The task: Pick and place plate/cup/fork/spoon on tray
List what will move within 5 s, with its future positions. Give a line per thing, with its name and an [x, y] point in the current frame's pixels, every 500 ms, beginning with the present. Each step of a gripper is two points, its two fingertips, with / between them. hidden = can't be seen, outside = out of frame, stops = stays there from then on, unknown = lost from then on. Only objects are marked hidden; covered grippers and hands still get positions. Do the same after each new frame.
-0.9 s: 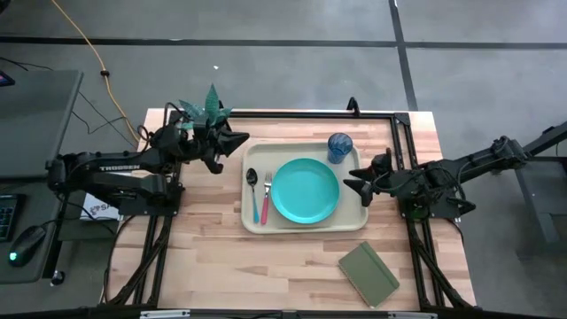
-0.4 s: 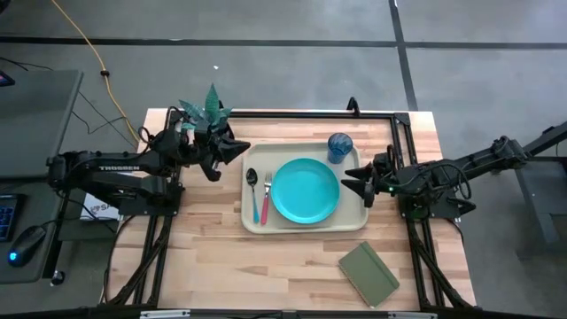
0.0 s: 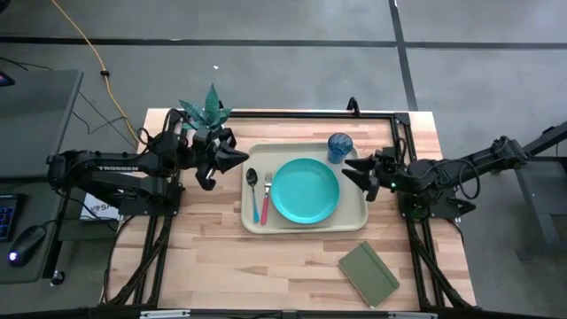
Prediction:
robot's left gripper: [247, 156]/[247, 156] [246, 164]/[246, 164] [237, 167]/[237, 167] [216, 162]/[216, 162] [214, 168]/[214, 168] [220, 180]/[220, 180] stops
robot's right gripper: [342, 171]/[344, 163] [345, 161]/[346, 155] [345, 165]/[345, 158] [344, 167]/[344, 161] [344, 169]/[344, 162] [344, 169]/[344, 163] [342, 172]/[342, 167] [355, 180]/[355, 178] [362, 190]/[362, 190] [359, 193]/[359, 193] [356, 189]/[356, 189]

